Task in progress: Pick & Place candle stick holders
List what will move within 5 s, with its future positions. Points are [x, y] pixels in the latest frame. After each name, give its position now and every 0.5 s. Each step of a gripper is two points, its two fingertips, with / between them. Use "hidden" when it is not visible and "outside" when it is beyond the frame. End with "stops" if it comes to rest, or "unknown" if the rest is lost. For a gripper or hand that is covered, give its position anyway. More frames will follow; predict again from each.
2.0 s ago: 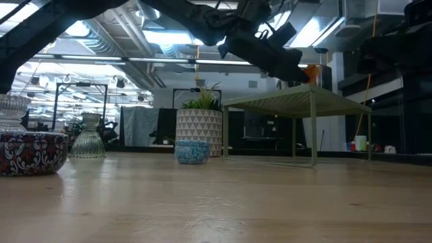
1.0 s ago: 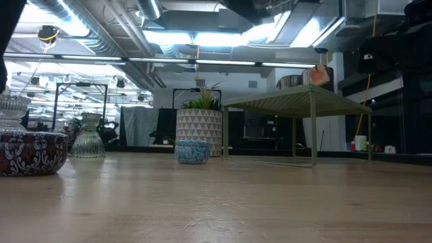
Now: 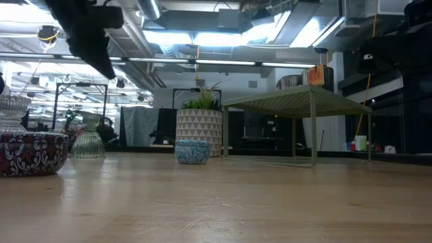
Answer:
green ribbed glass candlestick holder: [88, 136] [88, 136] [86, 136] [89, 134] [106, 123] [148, 93] [191, 74] [233, 69] [259, 73] [267, 78] [270, 83]
robot's left gripper: [111, 80]/[112, 80] [100, 102]/[100, 104] [88, 119]/[90, 123] [85, 126]/[85, 126] [109, 111]/[110, 111] [146, 74]/[146, 74] [189, 59]/[189, 59] [230, 54]/[230, 54] [257, 60]/[257, 61] [265, 69]/[265, 70] [265, 73]/[264, 74]

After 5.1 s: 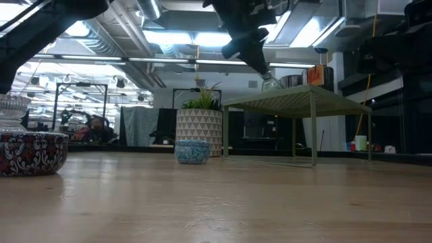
robot's left gripper: [265, 73]/[264, 74] [267, 71]/[265, 73] [267, 46]/[266, 48] [253, 80]/[253, 80] [263, 80]/[263, 80] [253, 76]/[253, 76] [228, 46]/[228, 46] [225, 26]/[225, 25] [229, 49]/[231, 44] [215, 43]/[217, 36] [126, 26]/[124, 15]

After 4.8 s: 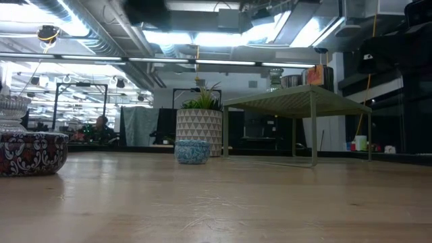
clear ribbed glass candlestick holder: [9, 132] [9, 132] [9, 132] [9, 132] [9, 132] [19, 132] [26, 132] [78, 134] [111, 135] [130, 136] [130, 136]
robot's left gripper: [163, 30]/[162, 19] [82, 31]/[80, 24] [45, 43]/[42, 37] [10, 74]/[8, 73] [0, 87]/outside [10, 96]/[10, 98] [27, 99]/[27, 99] [80, 105]/[80, 106] [127, 107]/[127, 107] [142, 104]/[142, 104] [149, 102]/[149, 102]

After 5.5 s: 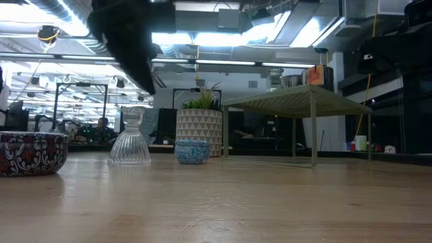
clear ribbed glass candlestick holder: [130, 136] [130, 136] [130, 136] [130, 136] [130, 136] [130, 135] [129, 135] [129, 134] [138, 124] [166, 99] [196, 74]
robot's left gripper: [154, 94]/[154, 93] [177, 61]/[177, 61] [175, 61]/[175, 60] [148, 80]/[148, 79] [138, 101]/[138, 101] [126, 118]/[126, 120] [129, 118]/[129, 119] [129, 118]/[129, 118] [135, 109]/[135, 109] [162, 78]/[162, 78] [189, 52]/[189, 52]

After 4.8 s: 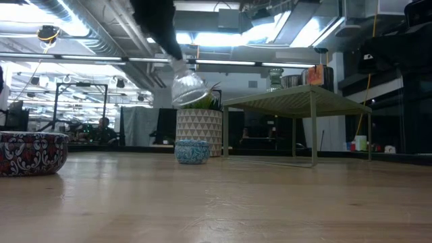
clear ribbed glass candlestick holder: [186, 80] [211, 65] [264, 56] [276, 68] [275, 75] [272, 77] [268, 77] [266, 78] [266, 78] [276, 78] [286, 79]
robot's left gripper: [181, 59]/[181, 59] [205, 47]/[205, 46] [260, 37]/[260, 36] [271, 52]/[271, 52] [268, 60]/[269, 60] [268, 63]/[269, 63] [273, 58]/[275, 59] [250, 43]/[252, 42] [257, 85]/[257, 85] [270, 92]/[270, 92] [282, 85]/[282, 85]

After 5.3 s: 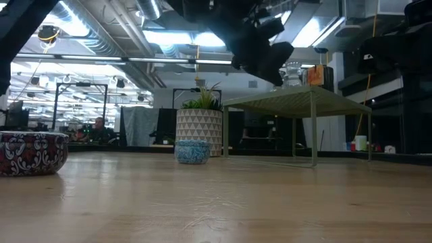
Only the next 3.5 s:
robot's left gripper: [281, 83]/[282, 83] [293, 89]/[294, 89] [293, 91]/[293, 91] [288, 91]/[288, 91] [286, 63]/[286, 63] [206, 41]/[206, 42] outside outside

